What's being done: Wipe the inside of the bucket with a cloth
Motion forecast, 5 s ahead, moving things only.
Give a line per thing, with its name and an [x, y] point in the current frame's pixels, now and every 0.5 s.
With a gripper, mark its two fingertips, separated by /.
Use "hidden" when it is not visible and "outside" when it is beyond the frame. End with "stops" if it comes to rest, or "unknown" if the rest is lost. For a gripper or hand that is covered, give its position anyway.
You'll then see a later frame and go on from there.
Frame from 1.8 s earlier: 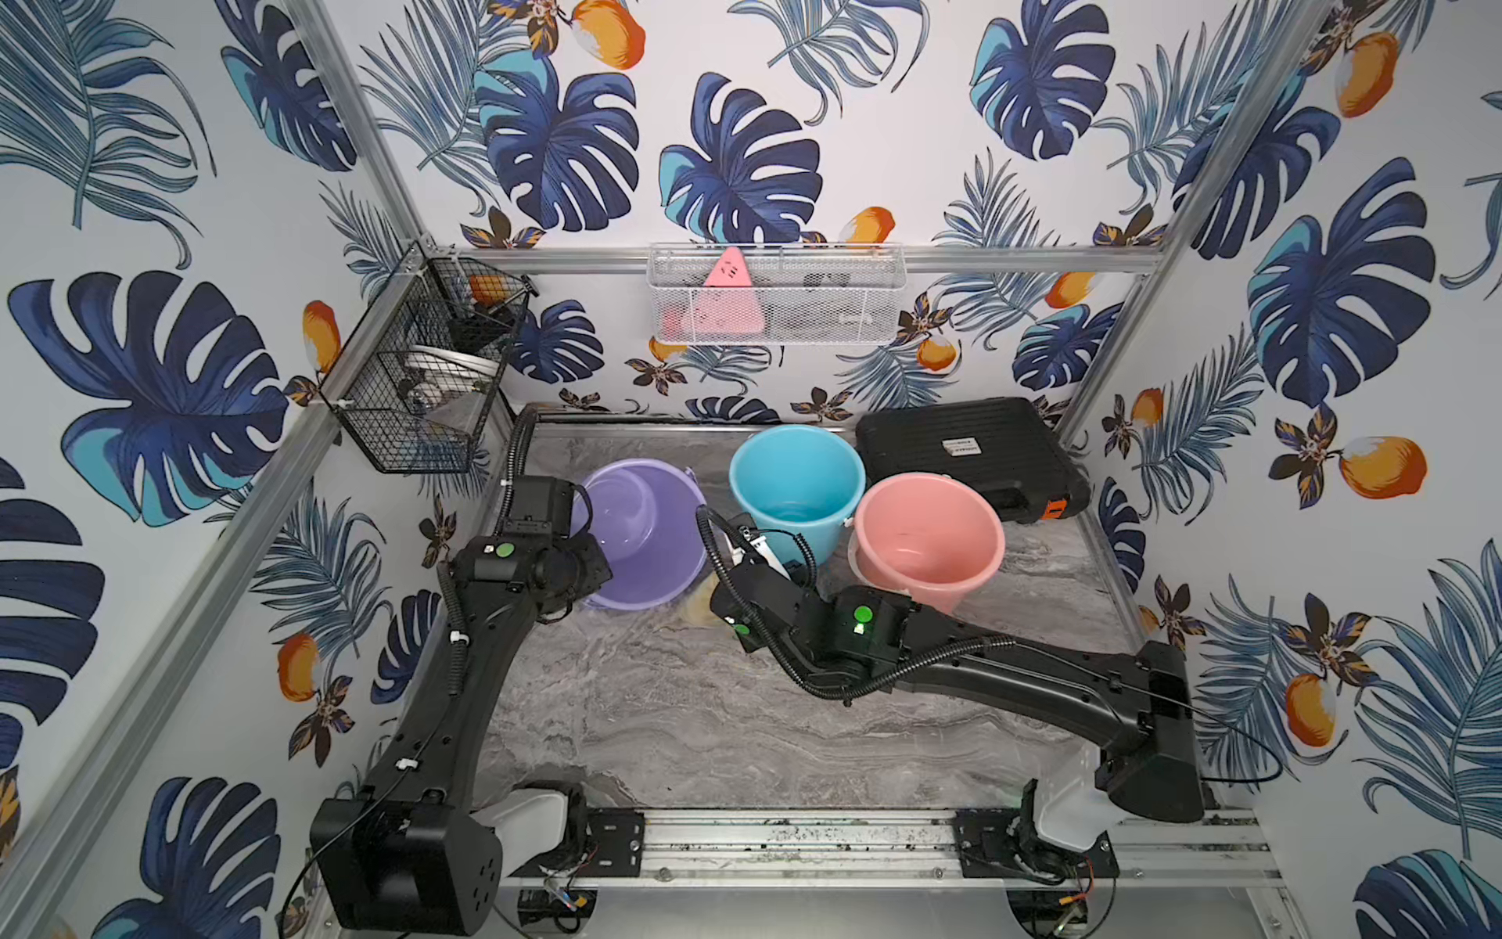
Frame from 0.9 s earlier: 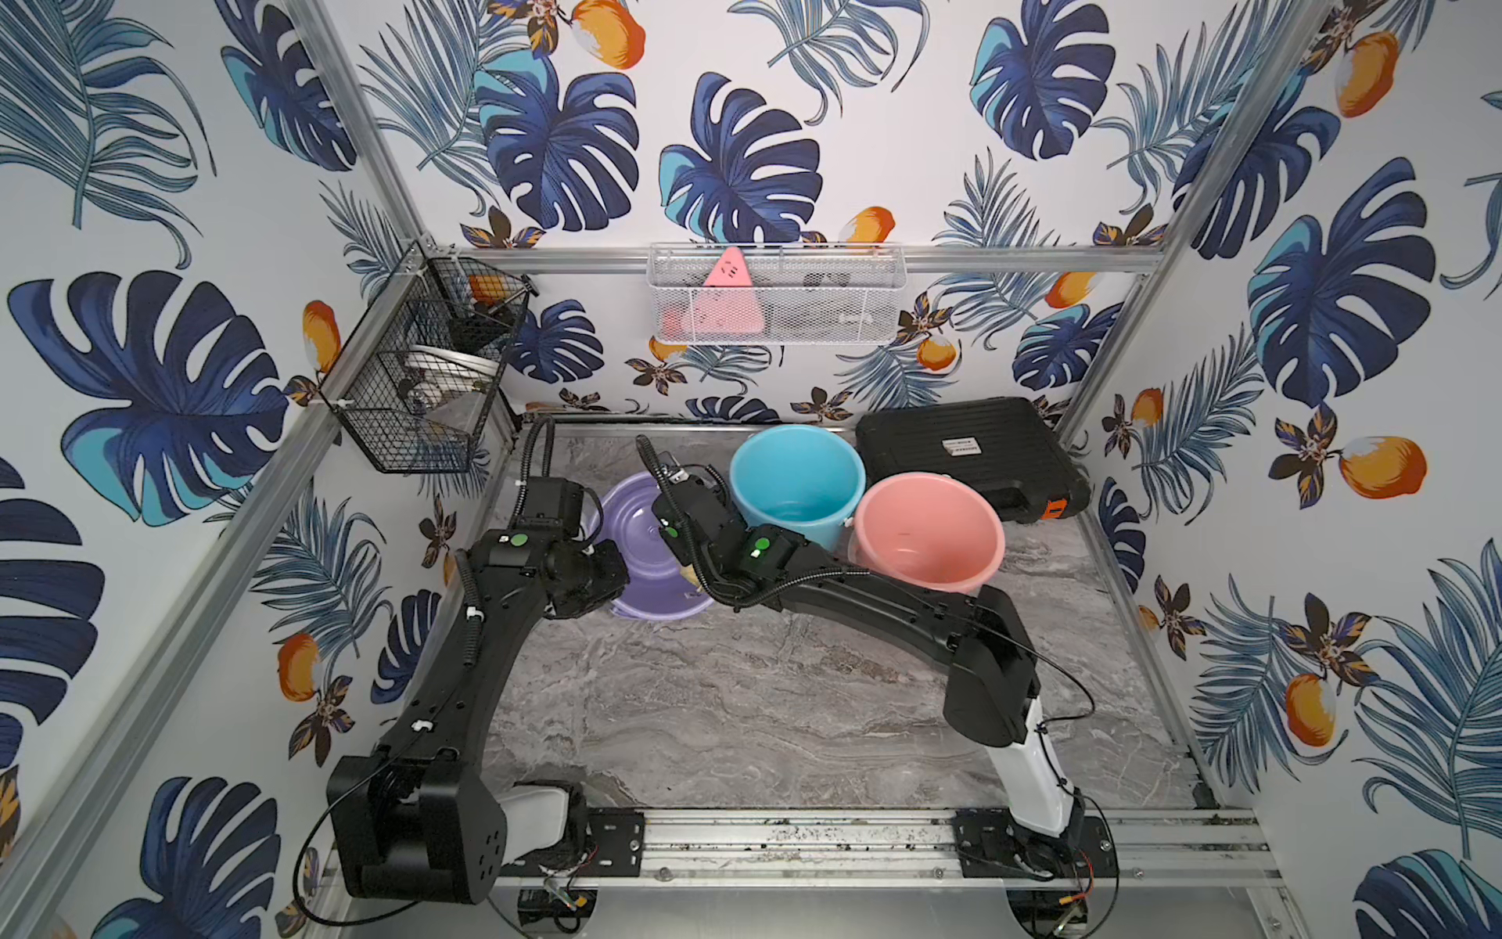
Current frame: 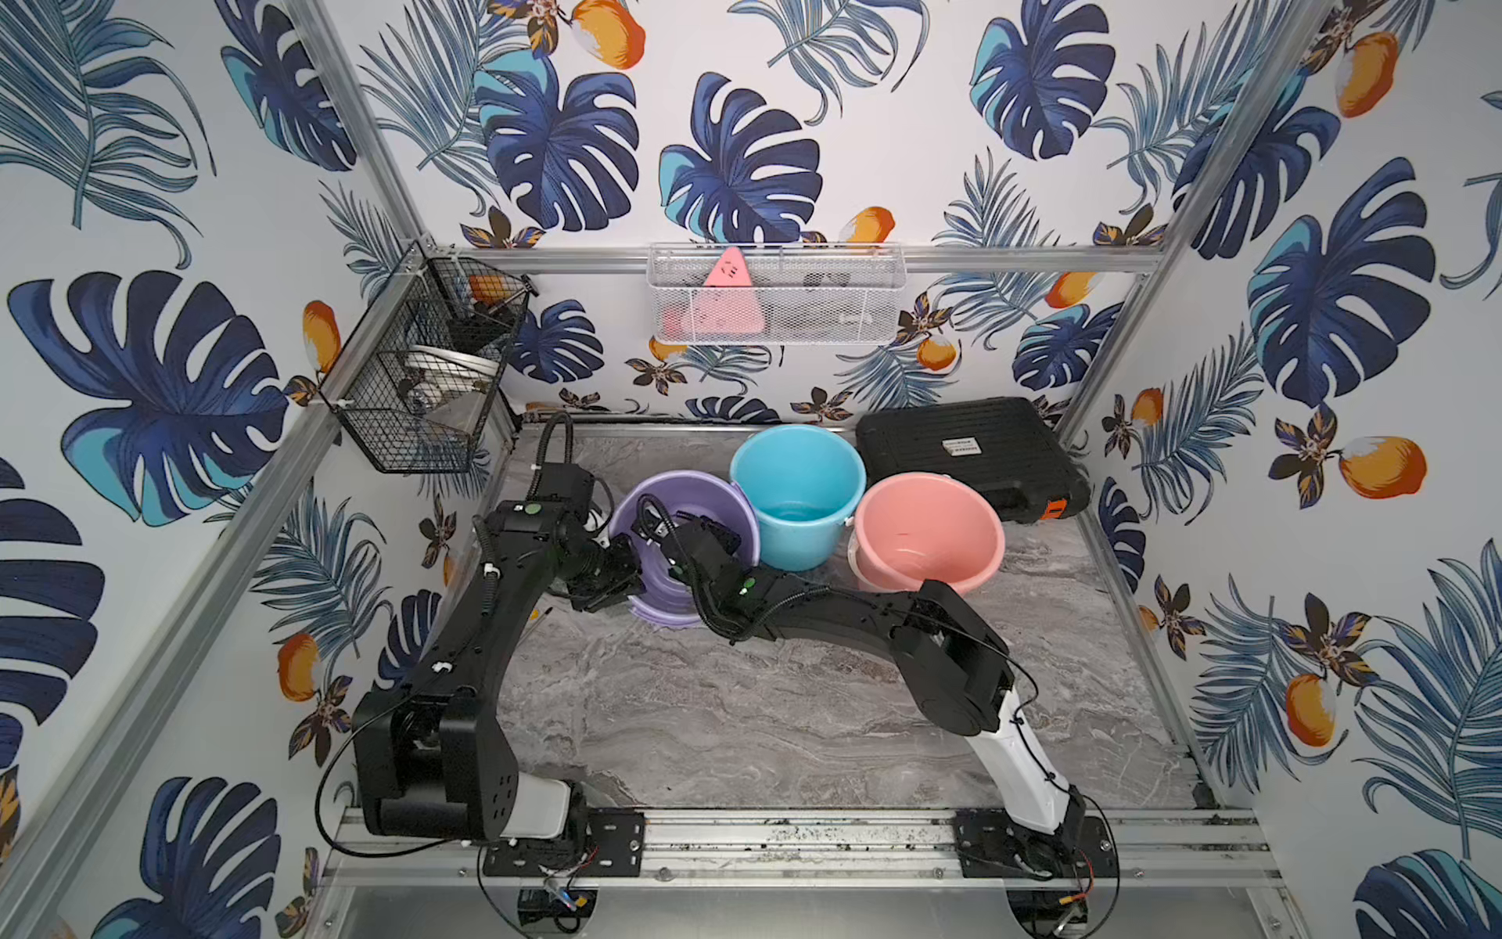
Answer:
purple bucket: [683, 547] [682, 543] [681, 540] [685, 539] [688, 538] [688, 539] [689, 538] [681, 531] [675, 527] [671, 526] [665, 516]
yellow cloth: hidden hidden [681, 580] [675, 579] [669, 578] [669, 572] [671, 547] [662, 515] [662, 517] [664, 531] [649, 497]
robot's right gripper: [695, 523]/[697, 521] [705, 503]/[706, 502] [695, 534]/[697, 532] [688, 522]/[690, 520] [693, 508]/[696, 507] [650, 553]/[652, 552] [649, 514]/[651, 512] [690, 467]/[692, 466] [683, 527]/[685, 525] [693, 498]/[695, 496] [668, 460]/[670, 459]

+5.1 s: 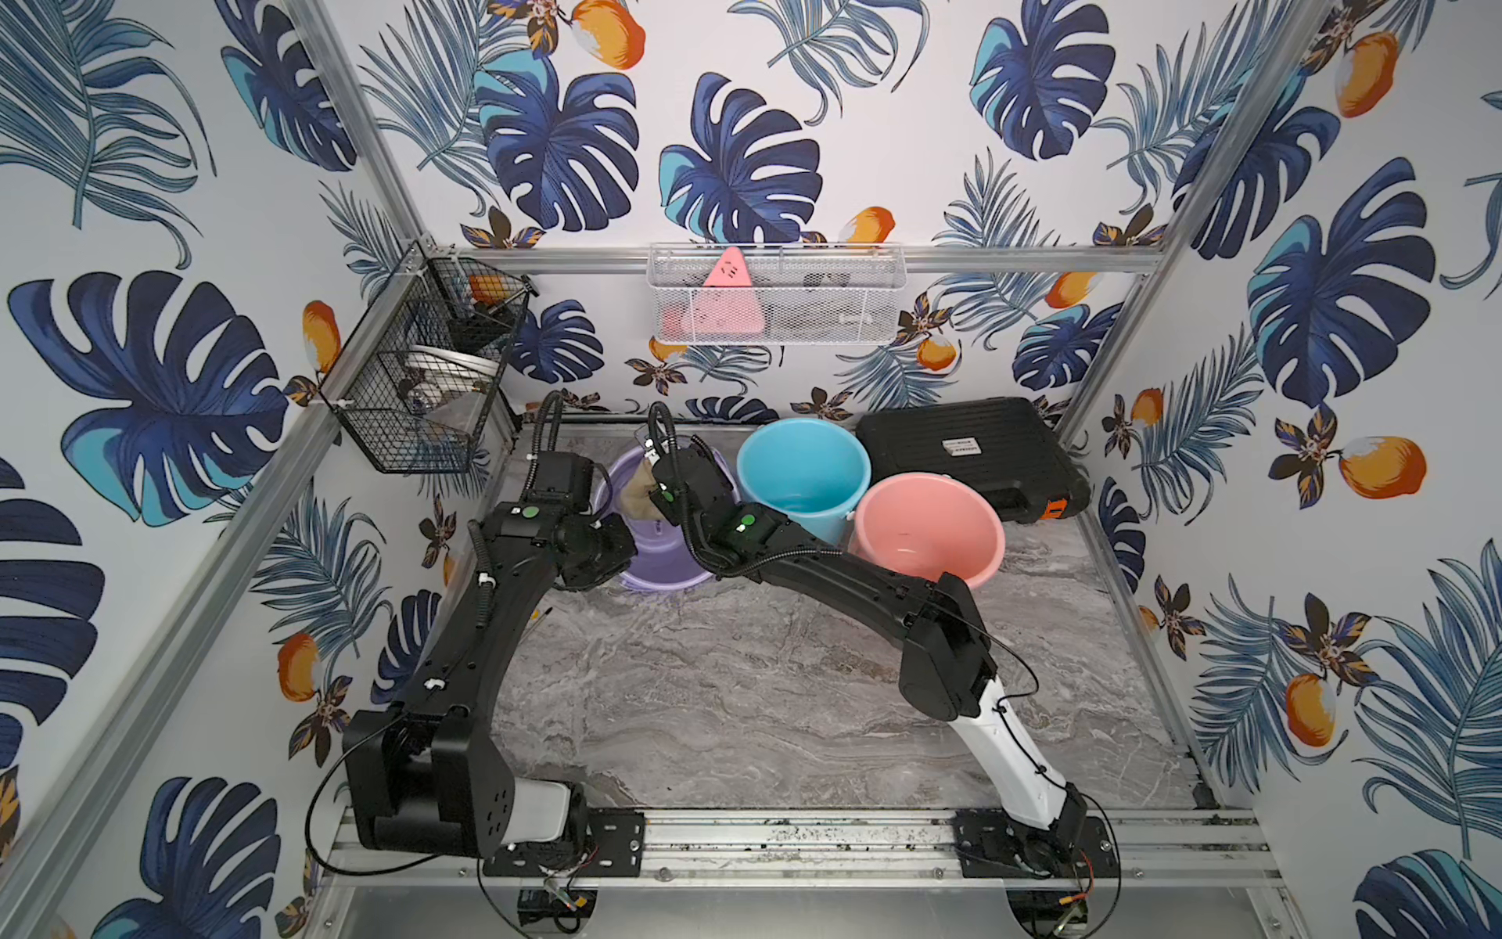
yellow cloth: [645, 491] [655, 496] [667, 529] [667, 529] [659, 529] [655, 547] [664, 555] [668, 557] [676, 557] [745, 567] [838, 581]
robot's left gripper: [625, 563]/[630, 560] [605, 536]/[610, 533] [584, 545]/[590, 542] [582, 547]/[588, 544] [612, 556]/[617, 553] [642, 567]/[647, 564] [644, 565]/[648, 562] [640, 567]/[645, 565] [638, 566]/[642, 563] [629, 550]/[634, 547] [629, 544]/[633, 540]
robot's right gripper: [679, 457]/[681, 456] [712, 457]/[714, 456] [713, 512]/[715, 511] [721, 555]/[723, 554] [653, 483]/[655, 482] [669, 525]/[671, 524] [701, 518]/[703, 517] [678, 567]/[680, 565] [691, 572]/[694, 571] [757, 581]/[759, 580] [850, 558]/[853, 557]

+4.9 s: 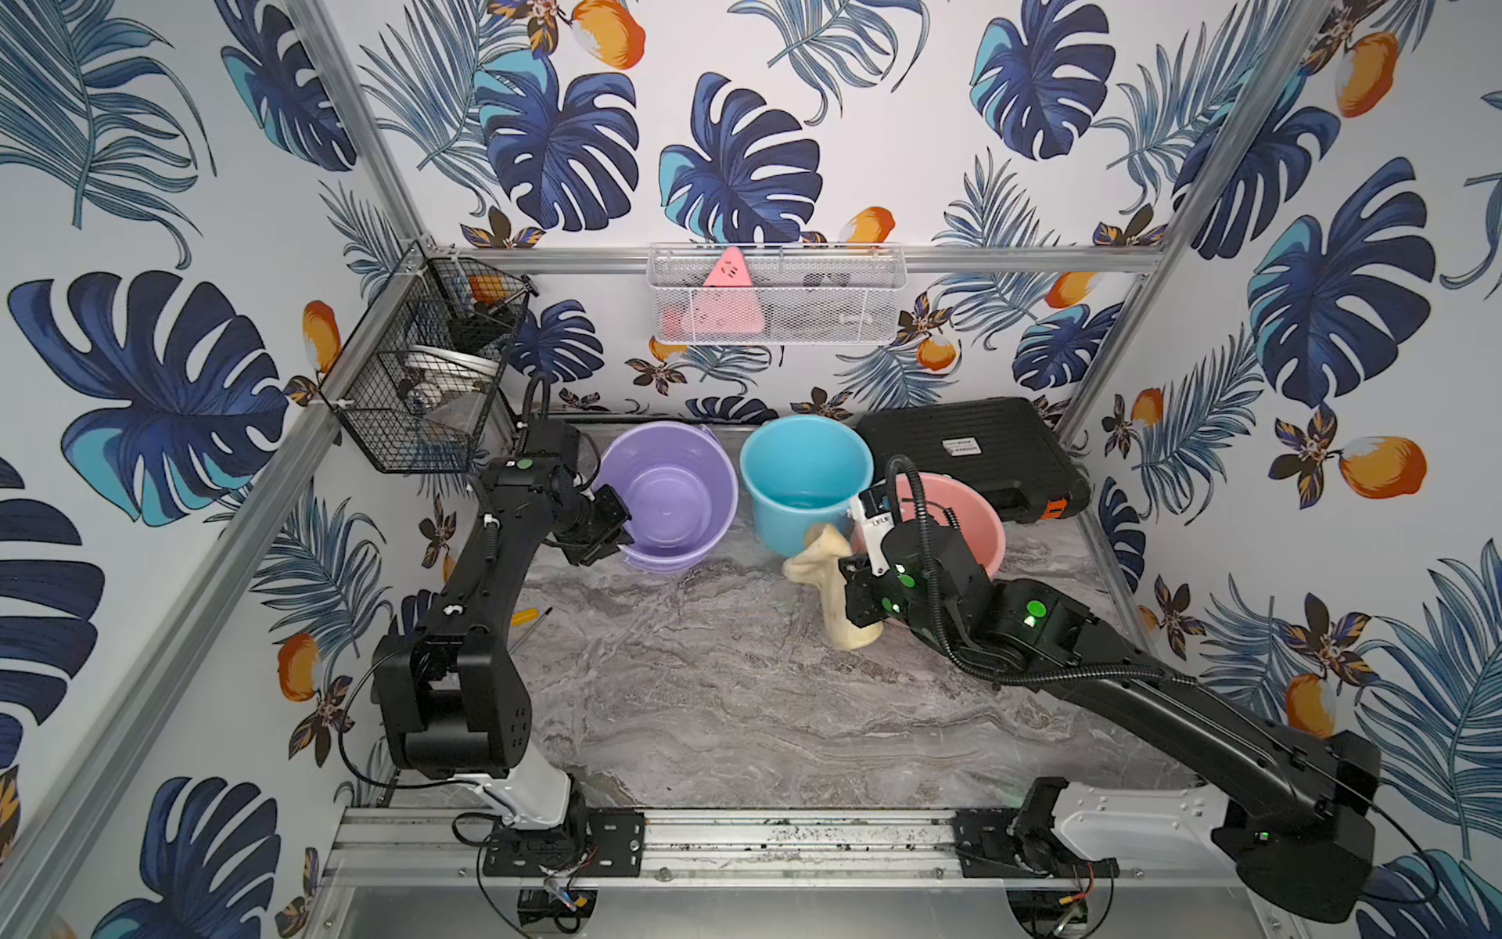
yellow cloth: [836, 582] [847, 575] [845, 575] [839, 580] [836, 580] [884, 585] [1001, 599] [1088, 612] [1056, 611] [1018, 598] [1003, 577]
robot's left gripper: [627, 542]/[632, 539] [627, 548]/[630, 544] [634, 552]/[638, 548] [641, 549]/[644, 546] [639, 546]/[651, 533] [619, 543]/[659, 499] [562, 578]/[585, 524] [548, 573]/[565, 519] [550, 568]/[568, 516] stops
robot's right gripper: [839, 564]/[841, 563] [857, 553]/[860, 553] [853, 554]/[856, 553] [846, 560]/[849, 560] [843, 560]/[846, 560] [859, 556]/[861, 555] [982, 567]/[985, 567] [1092, 589]/[1096, 591] [1093, 604]/[1097, 605] [1032, 584]/[1035, 585] [1021, 520]/[1024, 521]

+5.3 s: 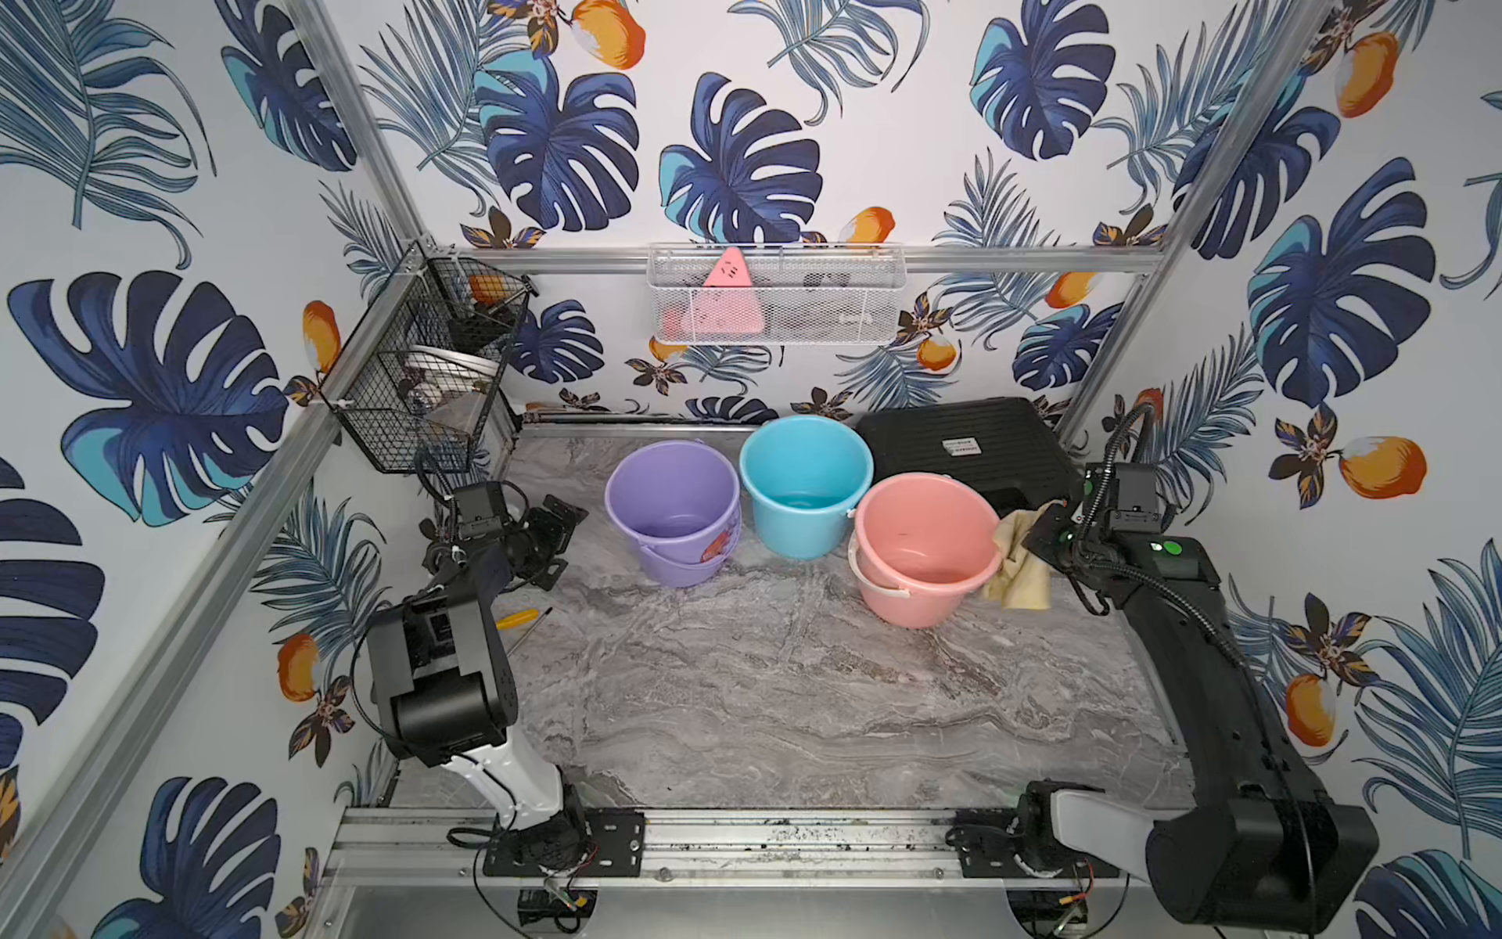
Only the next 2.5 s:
yellow cloth: [1019, 561] [1015, 610] stops
robot's left gripper: [566, 560]/[585, 512] [565, 552]/[597, 511] [551, 547]/[596, 514] [547, 552]/[601, 530] [549, 558]/[607, 545] [566, 546]/[625, 538]
robot's right gripper: [1044, 538]/[1047, 540] [1022, 580]/[1035, 591] [997, 571]/[1043, 611] [1014, 550]/[1061, 592] [1005, 553]/[1057, 584] [996, 584]/[1046, 610]

